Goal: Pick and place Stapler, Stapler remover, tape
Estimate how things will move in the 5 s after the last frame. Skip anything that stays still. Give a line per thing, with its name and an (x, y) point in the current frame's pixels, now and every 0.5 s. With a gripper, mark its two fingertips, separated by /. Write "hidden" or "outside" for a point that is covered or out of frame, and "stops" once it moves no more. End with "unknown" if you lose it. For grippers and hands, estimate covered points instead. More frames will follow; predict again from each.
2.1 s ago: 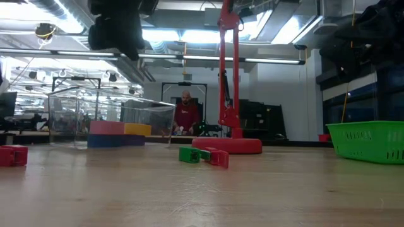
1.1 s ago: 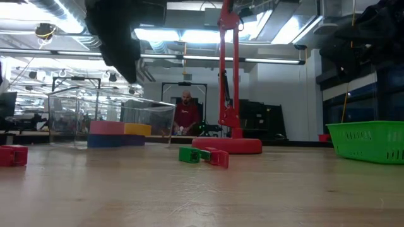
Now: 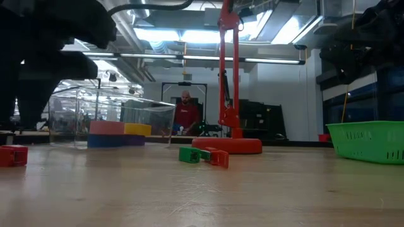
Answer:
red stapler: (12, 156) (13, 154) (13, 152) (14, 151) (57, 83) hidden hidden hidden hidden hidden hidden
robot's left gripper: (30, 126)/(3, 123) (37, 145)/outside (22, 167)/outside (21, 159)/(14, 159) (44, 58)/(41, 51) outside outside outside outside (150, 42)/(163, 28) (224, 62)/(235, 48)

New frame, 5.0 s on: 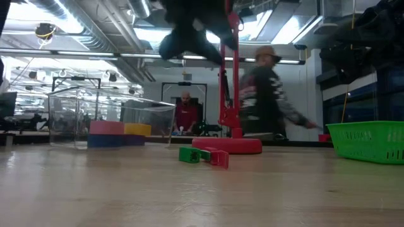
green stapler: (190, 155) (190, 155) (193, 156) (197, 157) (195, 157) (194, 156) (193, 156) (191, 155) (179, 140) (123, 82) (45, 9)
red stapler: (215, 157) (215, 157) (216, 157) (216, 158) (223, 155) stops
robot's left gripper: (224, 62)/(235, 48) (196, 105)/(194, 103) (191, 141)/(184, 144) (184, 161)/(179, 163) (155, 166)/(155, 166) (181, 124)/(181, 123) (192, 144)/(204, 139) (185, 160)/(196, 160) (180, 159)/(182, 159) (126, 79)/(127, 75) outside

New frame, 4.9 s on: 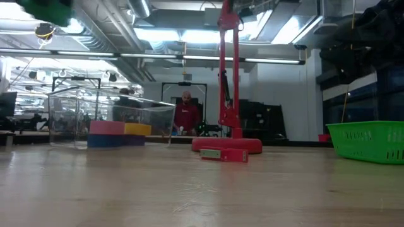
red stapler: (224, 154) (224, 154) (224, 154) (224, 154) (224, 154) (224, 154) (224, 154) (224, 154) (224, 154) (224, 154) (218, 143)
robot's left gripper: (37, 13)/(37, 5) outside outside outside outside outside (150, 33)/(160, 13) (244, 51)/(253, 35) (241, 97)/(241, 92) (227, 139)/(220, 142) (214, 161)/(211, 163)

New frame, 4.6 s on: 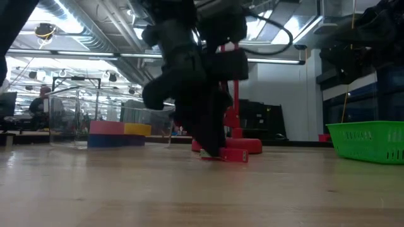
red stapler: (224, 154) (216, 138) (210, 127) hidden hidden hidden hidden hidden hidden hidden hidden
robot's left gripper: (223, 152)/(216, 155) (211, 162)/(210, 163) (196, 109)/(197, 107) (113, 39)/(114, 33) outside outside outside outside outside outside outside

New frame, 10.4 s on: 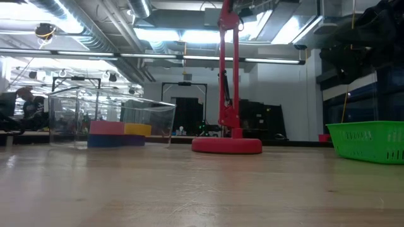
robot's left gripper: outside outside outside (80, 70)/(80, 64) (110, 74)/(106, 65) (108, 58)/(99, 57) (97, 64)/(90, 60) (105, 52)/(100, 49) (97, 45)/(87, 40) (101, 50)/(93, 44) (103, 70)/(94, 65)

